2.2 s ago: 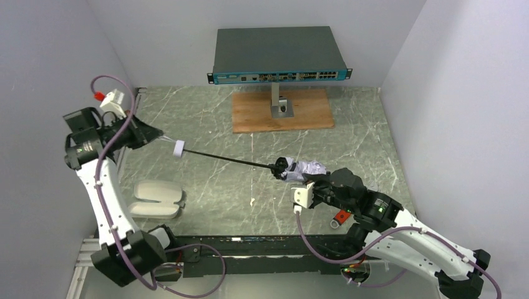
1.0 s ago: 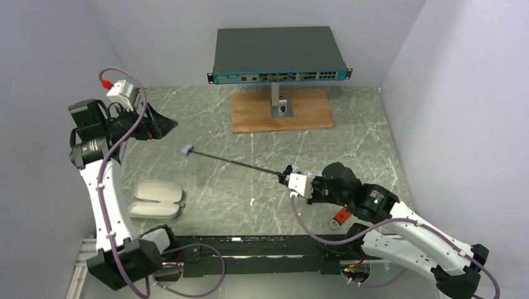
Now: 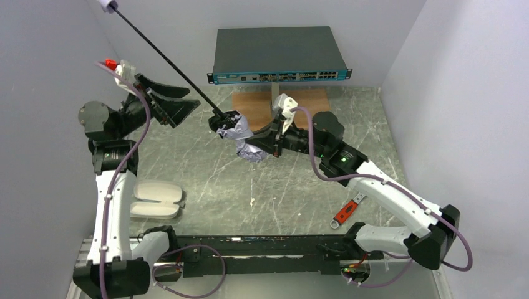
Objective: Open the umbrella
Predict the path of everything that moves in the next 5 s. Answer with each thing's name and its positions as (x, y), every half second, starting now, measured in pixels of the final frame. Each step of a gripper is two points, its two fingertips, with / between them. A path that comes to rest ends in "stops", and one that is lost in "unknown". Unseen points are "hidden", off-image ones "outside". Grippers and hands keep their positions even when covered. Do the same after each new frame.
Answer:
lavender and black folding umbrella: (211, 107) (222, 125) (237, 148) (248, 165) (244, 159) (261, 174) stops
robot's left gripper: (188, 90)/(198, 100) (200, 81)/(202, 83) (198, 79)/(198, 80) (244, 127)/(244, 127) (244, 111)/(244, 111) (261, 119)/(261, 120) (267, 123)/(267, 123) (268, 118)/(268, 119) (266, 122)/(266, 122) (256, 99)/(264, 121) (259, 111)/(264, 120)
robot's right gripper: (247, 137)/(248, 135) (239, 134)/(239, 132) (265, 133)/(281, 109) (310, 127)/(334, 110) (311, 141)/(333, 123) (292, 148)/(306, 129) (258, 151)/(266, 131) (253, 141)/(254, 138) stops

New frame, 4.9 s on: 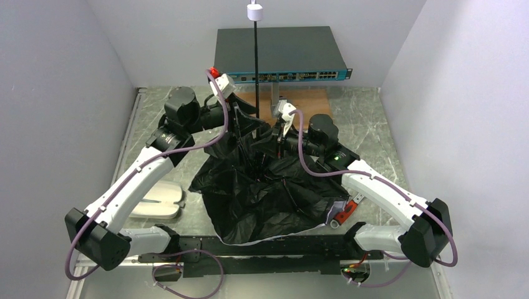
lavender and black folding umbrella: (264, 176) (262, 173) (263, 171) (250, 168) (228, 157) (245, 169) (255, 180) (255, 178) (264, 180) (260, 177) (257, 174)
robot's left gripper: (259, 110)/(265, 122) (263, 114)/(266, 119) (265, 121)/(265, 121) (255, 126)/(255, 127) (248, 125)/(248, 126) (243, 117)/(243, 118) (257, 129)/(257, 130) (256, 127)/(258, 134) (233, 145)/(236, 165) (237, 151)/(237, 159) (209, 149)/(209, 154)
robot's right gripper: (252, 143)/(253, 140) (252, 141)/(254, 137) (252, 142)/(256, 134) (278, 129)/(295, 114) (287, 135)/(307, 119) (274, 128)/(288, 107) (242, 107)/(250, 94) (241, 107)/(241, 106) (239, 129)/(240, 128) (231, 137)/(231, 136) (237, 125)/(237, 124)

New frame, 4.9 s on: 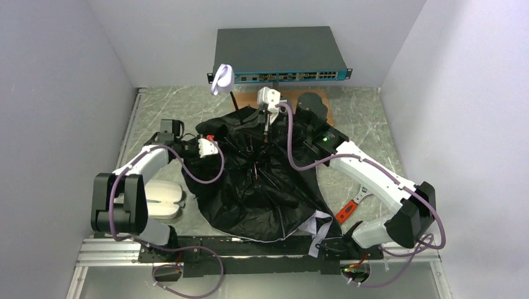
lavender and black folding umbrella: (255, 173) (265, 175) (264, 176) (258, 177) (255, 181) (255, 180) (249, 165) (244, 164) (239, 163) (234, 162) (209, 157)
robot's left gripper: (211, 150)/(211, 155) (213, 137)/(215, 148) (243, 149)/(243, 159) (214, 160)/(215, 163) (220, 126)/(223, 136) (230, 134)/(233, 140) (210, 131)/(216, 139) (237, 123)/(242, 135) (206, 127)/(214, 138) (232, 111)/(238, 133) (232, 124)/(234, 129)
robot's right gripper: (235, 127)/(235, 126) (240, 127)/(241, 126) (239, 123)/(240, 123) (242, 115)/(242, 115) (238, 125)/(238, 124) (235, 120)/(235, 120) (240, 104)/(240, 103) (238, 107)/(238, 107) (242, 101)/(243, 100) (231, 97)/(231, 96) (224, 95)/(224, 94)

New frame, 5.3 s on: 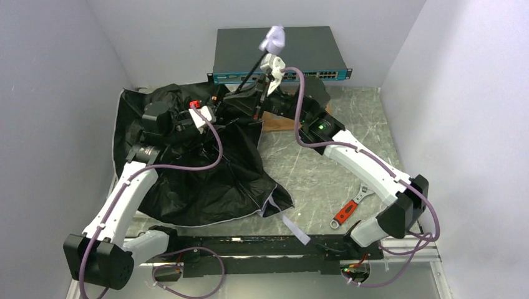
lavender and black folding umbrella: (193, 154) (163, 128) (152, 113) (141, 101) (145, 103) (153, 104) (149, 94) (143, 86) (129, 85) (131, 85) (135, 98)
robot's left gripper: (222, 120)/(224, 125) (197, 100)/(200, 106) (169, 93)/(170, 99) (167, 101)/(167, 107) (168, 105)/(168, 110) (172, 106)/(172, 111) (166, 95)/(166, 99) (162, 86)/(163, 91) (154, 88)/(154, 92) (154, 86)/(154, 90) (173, 103)/(173, 111)
robot's right gripper: (226, 96)/(226, 95) (252, 135)/(262, 107) (299, 104)/(317, 89) (256, 145)/(261, 119) (252, 155)/(256, 142) (264, 160)/(265, 159) (257, 152)/(258, 151) (253, 147)/(254, 145) (250, 161)/(252, 152) (249, 156)/(249, 155) (249, 160)/(249, 159)

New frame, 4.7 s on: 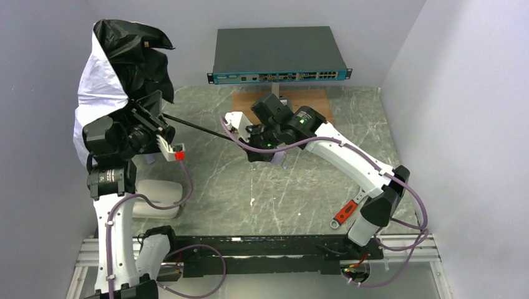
lavender and black folding umbrella: (132, 93) (138, 104) (133, 101) (129, 101) (120, 115) (133, 125) (137, 129) (134, 132) (113, 114) (105, 94) (112, 89)
white clamshell case: (156, 199) (156, 199) (156, 199) (156, 199) (156, 199) (156, 199) (156, 199) (156, 199) (156, 199) (174, 200) (205, 199)
robot's left gripper: (161, 92)/(161, 102) (169, 108)/(169, 111) (159, 97)/(159, 102) (128, 76)/(129, 80) (106, 70)/(109, 79) (132, 94)/(135, 106) (165, 109)/(167, 121) (165, 109)/(166, 114) (154, 92)/(154, 96) (147, 67)/(148, 70) (143, 50)/(144, 54)
robot's right gripper: (249, 160)/(249, 159) (251, 164)/(251, 163) (242, 156)/(242, 155) (256, 152)/(257, 151) (265, 160)/(266, 159) (250, 158)/(250, 157) (245, 161)/(245, 160) (242, 162)/(243, 161) (238, 153)/(238, 152) (242, 145)/(242, 144) (241, 136)/(241, 135)

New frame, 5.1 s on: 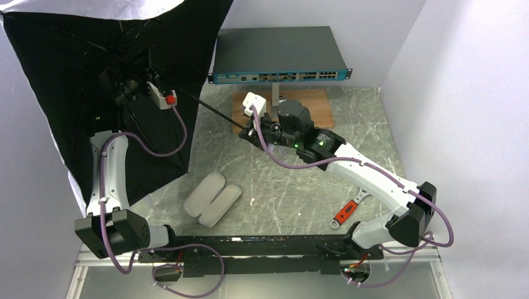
lavender and black folding umbrella: (114, 88) (98, 90) (93, 93) (92, 89) (89, 73) (86, 73) (81, 75) (83, 78) (84, 81) (99, 71) (111, 64)
robot's left gripper: (143, 50)/(144, 53) (130, 53)/(130, 56) (109, 54)/(116, 73) (136, 79)/(154, 104) (136, 95)/(161, 105) (139, 87)/(159, 87) (137, 88)/(150, 79) (144, 85)/(145, 84) (137, 96)/(137, 96) (138, 97)/(138, 97) (147, 87)/(148, 87)
robot's right gripper: (241, 136)/(241, 135) (236, 135)/(237, 134) (222, 139)/(222, 138) (203, 139)/(204, 138) (189, 131)/(189, 131) (184, 129)/(185, 129) (183, 131)/(183, 130) (178, 143)/(180, 141) (202, 119)/(209, 106) (219, 126)/(226, 112) (225, 129)/(232, 114)

